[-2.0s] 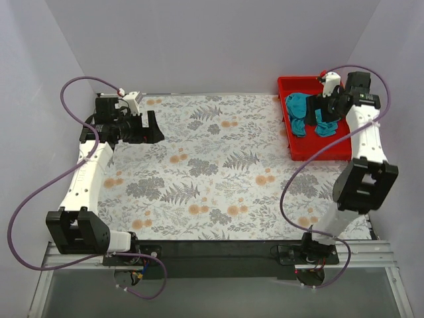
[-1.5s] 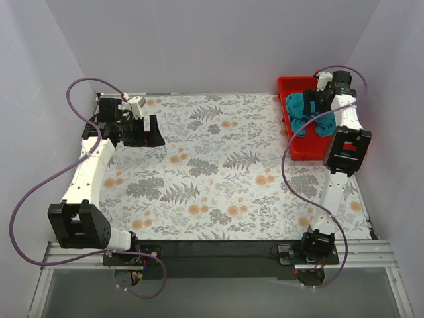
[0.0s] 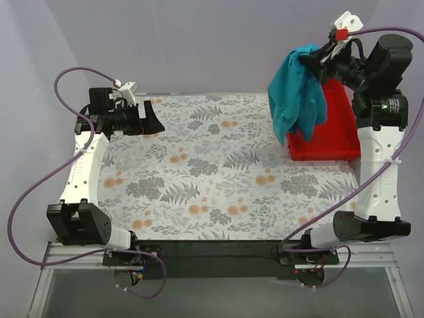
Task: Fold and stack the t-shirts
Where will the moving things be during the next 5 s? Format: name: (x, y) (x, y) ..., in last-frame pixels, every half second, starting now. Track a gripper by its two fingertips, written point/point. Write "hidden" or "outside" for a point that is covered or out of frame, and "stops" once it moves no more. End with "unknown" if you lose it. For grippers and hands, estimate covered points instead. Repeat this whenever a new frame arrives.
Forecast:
teal t-shirt: (297, 94) (246, 146) (232, 161) (229, 163) (219, 165) (208, 164) stops
robot's left gripper: (146, 129)/(165, 128) (149, 132)/(166, 131) (172, 164)/(187, 165) (178, 169)/(188, 170) (162, 148)/(163, 148) (154, 143)/(155, 143) (147, 147)/(148, 148) (150, 131)/(156, 130) (184, 159)/(190, 162) (186, 164)/(192, 166) (186, 165)/(193, 167)
robot's right gripper: (302, 55)/(302, 55) (223, 130)/(234, 112) (250, 164)/(260, 151) (254, 171)/(258, 167) (236, 168)/(236, 168) (246, 151)/(246, 151) (263, 169)/(263, 169) (248, 146)/(253, 138) (266, 184)/(271, 179) (264, 195)/(268, 191) (265, 197)/(267, 194)

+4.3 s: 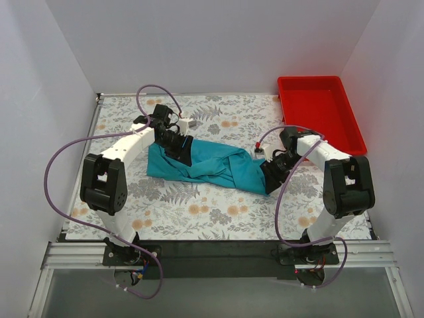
teal t-shirt: (206, 166) (206, 166) (206, 166) (206, 166) (206, 165) (205, 164) (205, 164) (205, 164) (205, 163) (206, 152) (202, 144)
robot's left gripper: (186, 163)/(192, 165) (186, 164)/(192, 166) (188, 172)/(194, 174) (187, 174)/(196, 175) (192, 145)/(194, 145) (180, 149)/(187, 147) (183, 151)/(189, 150) (183, 156)/(190, 154) (187, 155)/(193, 154) (186, 151)/(187, 151) (141, 91)/(142, 91)
robot's right gripper: (266, 193)/(270, 189) (264, 195)/(267, 191) (267, 195)/(267, 195) (267, 191)/(267, 191) (271, 185)/(271, 185) (270, 177)/(270, 177) (270, 177)/(270, 177) (270, 177)/(270, 177) (270, 178)/(270, 178) (271, 173)/(271, 173) (280, 106)/(280, 106)

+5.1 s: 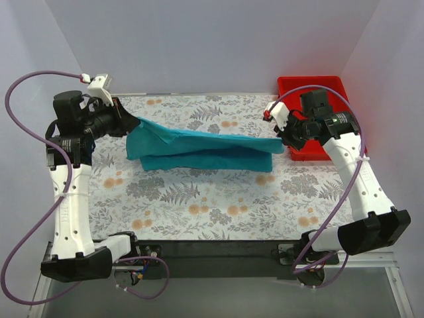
teal t-shirt: (199, 148) (204, 131) (207, 78) (199, 32) (198, 79) (197, 126) (196, 141) (195, 148) (195, 149) (196, 158) (196, 159)
robot's left gripper: (138, 119)/(140, 119) (119, 69)/(121, 69) (116, 12)/(118, 12) (102, 35)/(104, 35) (136, 131)/(137, 130) (135, 154)/(136, 154) (135, 196)/(141, 198) (135, 172)/(138, 172) (140, 186)/(142, 186) (134, 199)/(137, 199) (137, 184)/(140, 184)
robot's right gripper: (284, 142)/(284, 142) (294, 75)/(294, 75) (291, 14)/(291, 14) (285, 31)/(285, 31) (261, 124)/(261, 124) (267, 146)/(267, 146) (270, 191)/(271, 179) (259, 174)/(260, 171) (260, 180)/(262, 178) (265, 192)/(267, 189) (262, 190)/(263, 188)

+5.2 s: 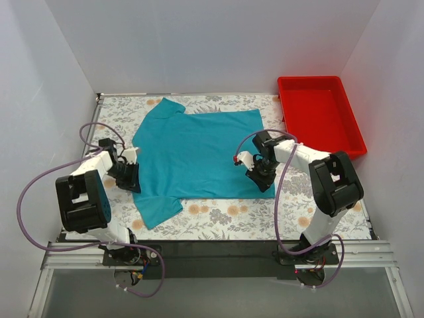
teal t-shirt: (196, 159) (195, 169) (195, 169) (195, 169) (195, 169) (195, 169) (195, 169) (195, 168) (195, 166) (195, 173) (196, 177)
robot's left gripper: (138, 191)/(141, 191) (136, 208)/(139, 208) (133, 119)/(141, 119) (136, 109)/(145, 107) (140, 113)/(149, 110) (151, 112)/(161, 111) (160, 112)/(163, 112) (160, 108)/(161, 109) (153, 100)/(154, 100) (147, 117)/(149, 117) (147, 144)/(149, 145)
robot's right gripper: (262, 191)/(263, 189) (262, 205)/(263, 201) (257, 122)/(260, 118) (258, 120)/(262, 116) (255, 122)/(259, 119) (255, 122)/(255, 122) (255, 122)/(255, 122) (257, 120)/(257, 120) (258, 118)/(258, 118) (262, 129)/(262, 129) (262, 144)/(262, 144)

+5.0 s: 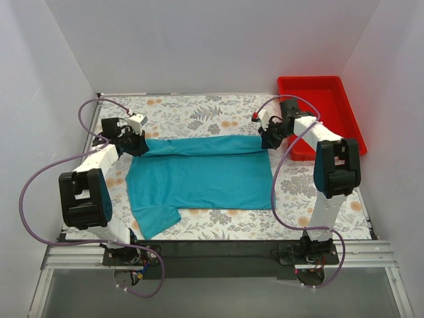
robot's left gripper: (147, 148)/(149, 149) (143, 158)/(150, 161) (149, 143)/(155, 145) (161, 150)/(168, 153) (168, 153)/(173, 155) (169, 158)/(170, 159) (169, 176)/(172, 179) (155, 149)/(162, 152) (137, 141)/(147, 144) (136, 145)/(143, 149) (136, 139)/(137, 139)
robot's right gripper: (263, 147)/(263, 147) (264, 160)/(266, 155) (255, 149)/(257, 145) (256, 155)/(256, 154) (257, 159)/(258, 158) (259, 158)/(259, 158) (262, 164)/(262, 164) (259, 151)/(259, 149) (257, 154)/(258, 153) (258, 153)/(259, 152) (258, 151)/(259, 149)

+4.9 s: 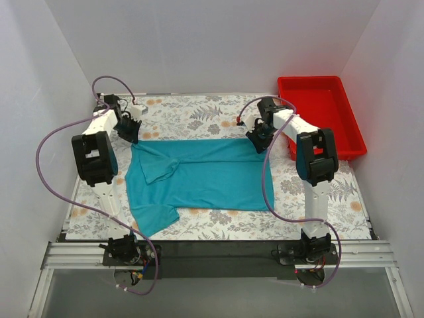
teal t-shirt: (195, 178) (195, 167) (197, 164) (197, 163) (197, 162) (197, 162) (197, 162) (198, 165) (200, 162) (202, 157) (201, 155)
robot's left gripper: (136, 142)/(138, 143) (135, 133)/(138, 134) (128, 127)/(139, 131) (146, 181)/(154, 187) (145, 191)/(153, 199) (144, 197)/(150, 205) (145, 202)/(148, 205) (147, 206)/(148, 207) (145, 180)/(146, 181) (145, 157)/(145, 158) (147, 151)/(148, 152)
robot's right gripper: (259, 152)/(260, 151) (257, 142)/(259, 139) (255, 139)/(263, 126) (270, 189)/(271, 181) (268, 189)/(269, 182) (268, 187)/(269, 184) (269, 185)/(269, 185) (270, 187)/(270, 187) (272, 183)/(272, 183) (269, 159)/(269, 159) (268, 156)/(268, 156)

